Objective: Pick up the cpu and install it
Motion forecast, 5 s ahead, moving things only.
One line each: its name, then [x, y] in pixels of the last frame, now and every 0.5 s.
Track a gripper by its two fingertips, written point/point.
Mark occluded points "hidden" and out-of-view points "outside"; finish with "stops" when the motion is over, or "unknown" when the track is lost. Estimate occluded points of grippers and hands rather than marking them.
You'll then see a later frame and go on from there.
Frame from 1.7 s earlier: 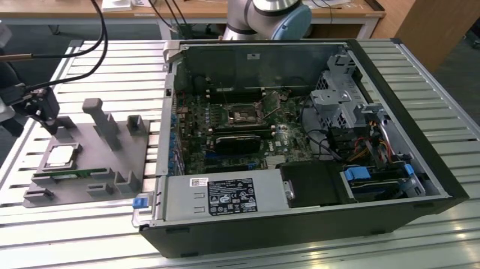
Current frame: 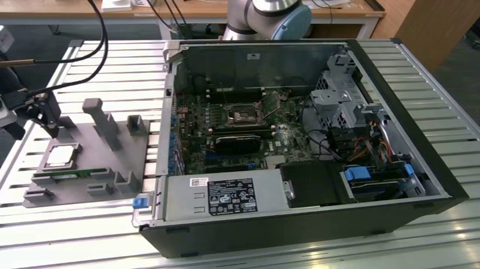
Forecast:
gripper: [57, 137]/[25, 139] [58, 139]/[27, 141] [58, 141]/[27, 143] [59, 143]/[28, 145] [59, 144]/[28, 146] [59, 146]/[28, 148] [60, 147]/[30, 149] [62, 147]/[32, 150] stops

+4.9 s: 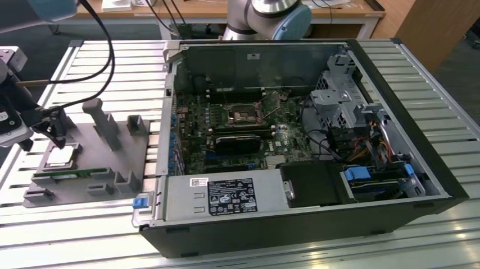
gripper: [63, 148]/[33, 151] [65, 150]/[35, 152] [68, 151]/[38, 153] [69, 152]/[39, 154] [70, 153]/[40, 155] [70, 153]/[41, 155] [71, 154]/[42, 157] [73, 155]/[44, 158] stops

